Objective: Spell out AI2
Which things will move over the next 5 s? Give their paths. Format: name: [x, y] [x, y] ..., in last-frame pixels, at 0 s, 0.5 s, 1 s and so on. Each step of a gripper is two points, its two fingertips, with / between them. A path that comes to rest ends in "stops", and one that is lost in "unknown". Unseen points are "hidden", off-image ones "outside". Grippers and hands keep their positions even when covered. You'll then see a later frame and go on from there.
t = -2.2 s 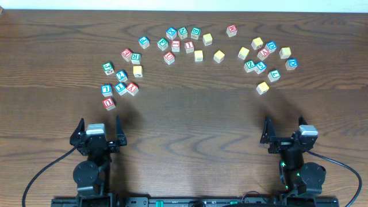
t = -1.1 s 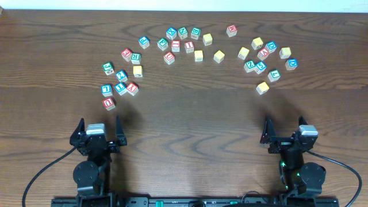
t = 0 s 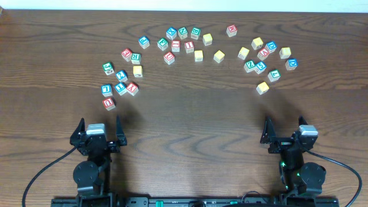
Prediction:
robot's left gripper: [85, 119]/[117, 117] [86, 116]/[118, 115] [95, 77]/[126, 81] [113, 25]/[140, 36] [133, 26]/[154, 34] [132, 33]/[155, 36] [138, 31]/[164, 36] [135, 33]/[162, 37] stops
robot's right gripper: [268, 117]/[298, 117] [268, 117]/[298, 117] [268, 117]/[298, 117] [267, 117]/[297, 116] [267, 107]/[299, 102] [269, 56]/[301, 54] [264, 45]/[293, 44] [261, 45]/[286, 41] [259, 51]/[277, 45] [261, 48]/[274, 42] [259, 53]/[270, 48]

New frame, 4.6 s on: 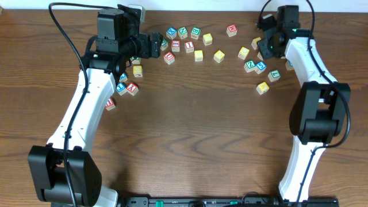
green letter Z block: [250, 66] [250, 66] [250, 66] [250, 66] [250, 66] [250, 66] [250, 66] [248, 67] [247, 67] [243, 72] [240, 76]
robot's right gripper: [261, 50]/[272, 45] [259, 53]/[270, 48] [258, 53]/[269, 48] [257, 54]/[268, 49] [258, 54]/[267, 50] [259, 54]/[266, 51] [259, 53]/[266, 51] [259, 55]/[265, 54] [243, 50]/[250, 49] [212, 63]/[220, 62] [226, 64]/[229, 64]

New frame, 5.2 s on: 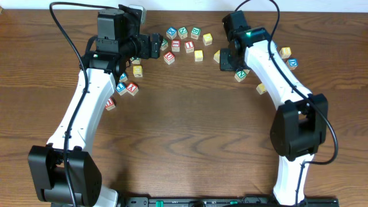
green letter Z block: [240, 76] [240, 76] [240, 76] [240, 76] hidden hidden hidden hidden [229, 74] hidden hidden
robot's right gripper: [232, 66]/[232, 66] [238, 72]/[238, 72] [242, 72]/[242, 72] [242, 76]/[242, 76] [230, 76]/[230, 76] [224, 82]/[224, 82] [226, 76]/[226, 76] [227, 73]/[227, 73] [231, 68]/[231, 68] [230, 74]/[230, 74] [224, 76]/[224, 76]

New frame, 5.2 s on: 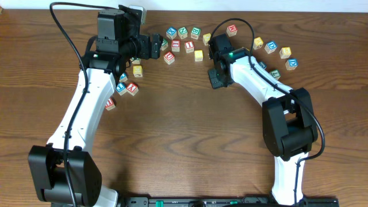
robot's right gripper: [222, 80]/[222, 80] [225, 76]/[225, 76] [228, 72]/[228, 72] [226, 74]/[226, 74] [226, 72]/[226, 72] [228, 72]/[228, 72] [228, 70]/[228, 70] [229, 72]/[229, 72] [222, 83]/[222, 83] [219, 77]/[224, 76] [221, 62]/[246, 67]

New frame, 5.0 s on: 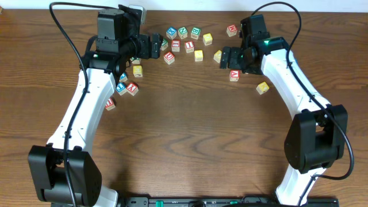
red letter A block: [234, 75] [234, 75] [234, 75] [234, 75] hidden hidden hidden hidden hidden [188, 91] [188, 91]
robot's left gripper: [134, 33]/[161, 38] [134, 34]/[161, 39] [134, 37]/[161, 41] [134, 37]/[161, 42] [134, 37]/[161, 42] [134, 37]/[160, 42] [123, 36]/[152, 40] [92, 41]/[122, 40] [79, 44]/[109, 42] [87, 46]/[116, 44] [99, 53]/[126, 49]
robot's right gripper: [221, 62]/[246, 67] [222, 63]/[242, 73] [227, 68]/[242, 70] [231, 69]/[243, 70] [232, 75]/[239, 75] [230, 77]/[236, 76] [198, 84]/[203, 81] [180, 91]/[185, 84] [179, 91]/[182, 85] [191, 78]/[191, 78] [196, 87]/[196, 87]

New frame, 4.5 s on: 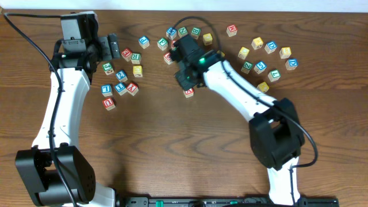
red letter A block: [188, 91] [188, 91] [186, 92] [182, 92] stops
robot's left gripper: [85, 46]/[114, 43] [98, 53]/[126, 48] [99, 54]/[126, 49] [99, 55]/[126, 50] [100, 55]/[126, 50] [103, 44]/[130, 40] [136, 26]/[163, 27] [153, 33]/[176, 36] [162, 38]/[180, 41] [163, 37]/[181, 41] [165, 39]/[183, 42]
robot's right gripper: [189, 78]/[189, 78] [196, 86]/[196, 86] [191, 91]/[191, 91] [186, 94]/[186, 94] [188, 93]/[188, 93] [206, 72]/[211, 73] [233, 62]/[243, 64] [232, 66]/[244, 69] [229, 71]/[247, 73] stops

